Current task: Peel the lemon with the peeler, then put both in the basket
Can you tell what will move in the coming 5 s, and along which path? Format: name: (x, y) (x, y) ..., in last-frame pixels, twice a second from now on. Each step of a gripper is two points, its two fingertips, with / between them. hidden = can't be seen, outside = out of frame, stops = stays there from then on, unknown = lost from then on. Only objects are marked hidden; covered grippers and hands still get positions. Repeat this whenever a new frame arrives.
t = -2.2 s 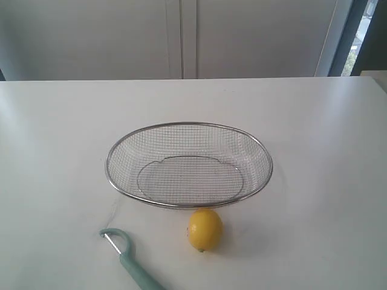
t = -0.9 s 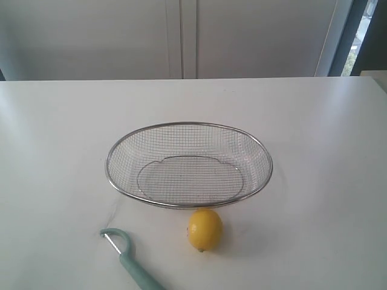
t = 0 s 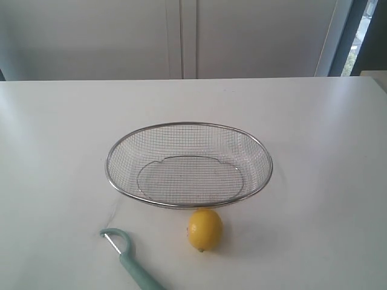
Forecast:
robot's right gripper: outside outside outside outside outside outside outside (374, 131)/(374, 131) (293, 137)/(293, 137) (195, 157)/(195, 157) (136, 252)/(136, 251)

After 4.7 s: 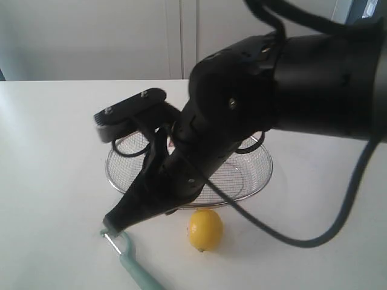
teal peeler: (134, 265) (134, 265) (134, 265) (134, 265) (134, 265) (134, 265) (132, 266) (128, 263) (119, 223) (177, 188) (253, 157)
robot's right gripper: (152, 204)/(152, 204) (138, 264)/(138, 264) (138, 276)/(138, 276) (116, 285)/(140, 257) (119, 289)/(143, 261) outside/(148, 268) outside/(150, 276) outside/(150, 277) (118, 255)/(133, 239) (183, 175)/(197, 161) (277, 148)/(293, 137)

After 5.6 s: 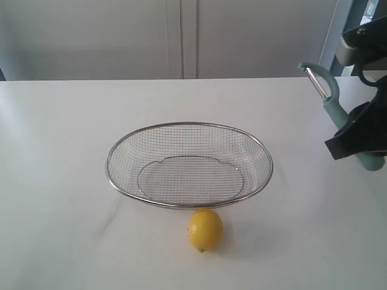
teal peeler: (343, 118) (300, 139) (291, 143) (291, 143) (291, 143) (291, 143) (291, 142) (291, 141) (291, 141) (292, 134) (292, 127)
robot's right gripper: (340, 145)/(358, 136) (291, 166)/(302, 160) (291, 165)/(302, 159) (290, 165)/(302, 159) (290, 165)/(302, 158) (290, 165)/(302, 158) (290, 165)/(302, 158) (290, 164)/(302, 158) (290, 164)/(302, 158) (290, 163)/(302, 157) (290, 149)/(303, 143)

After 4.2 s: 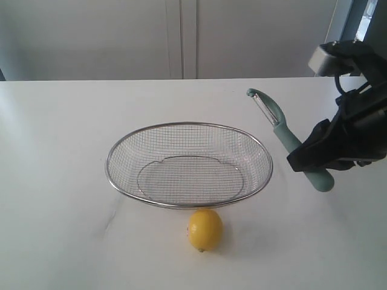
teal peeler: (291, 141) (292, 131) (292, 127) (292, 127) (292, 127) (292, 128) (292, 131) stops
robot's left gripper: outside outside (24, 78)/(27, 79) (143, 170)/(144, 174) (186, 239)/(184, 243) (231, 247)/(232, 250) (222, 256)/(237, 268) (179, 283)/(182, 284) (209, 248)/(212, 248) (203, 243)/(223, 249) (187, 234)/(238, 256)
robot's right gripper: (290, 164)/(302, 158) (290, 161)/(302, 155) (290, 149)/(303, 143) (290, 149)/(303, 143) (290, 150)/(303, 144) (290, 152)/(303, 146) (290, 153)/(302, 147) (290, 156)/(302, 150) (289, 155)/(301, 149) stops

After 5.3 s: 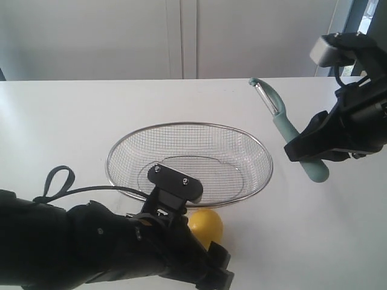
yellow lemon: (205, 230) (209, 228) (208, 228) (208, 228) (223, 241) (227, 228) (173, 150) (129, 112) (130, 124) stops
teal peeler: (289, 131) (289, 131) (289, 131) (289, 131) (289, 130) (290, 128) (290, 125) (283, 126) (241, 140) (164, 171) (146, 174)
robot's left gripper: (181, 239)/(231, 260) (189, 231)/(238, 249) (184, 233)/(233, 250) (186, 226)/(233, 248) (203, 248)/(239, 268) (232, 241)/(266, 286) (145, 126)/(167, 165) (115, 94)/(140, 129) (118, 111)/(140, 148) stops
robot's right gripper: (287, 154)/(299, 148) (287, 153)/(299, 148) (287, 153)/(299, 148) (287, 153)/(299, 148) (287, 153)/(299, 148) (287, 148)/(300, 143) (287, 148)/(300, 143) (281, 142)/(295, 140) (220, 170)/(231, 172) (144, 196)/(154, 199) (137, 188)/(147, 192)

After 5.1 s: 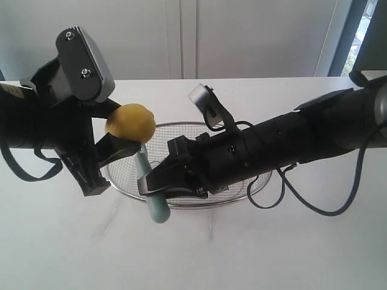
teal peeler: (146, 173) (148, 170) (152, 165) (156, 160) (160, 155) (170, 143) (181, 130) (226, 109) (271, 134) (229, 163) (138, 184)
robot's right gripper: (137, 187)/(147, 192) (140, 186)/(150, 190) (141, 186)/(151, 190) (142, 184)/(153, 188) (150, 171)/(160, 176) (153, 167)/(163, 172) (169, 150)/(177, 156) (218, 121)/(227, 125) (274, 154)/(287, 156) (220, 179)/(231, 183) (129, 200)/(141, 204)

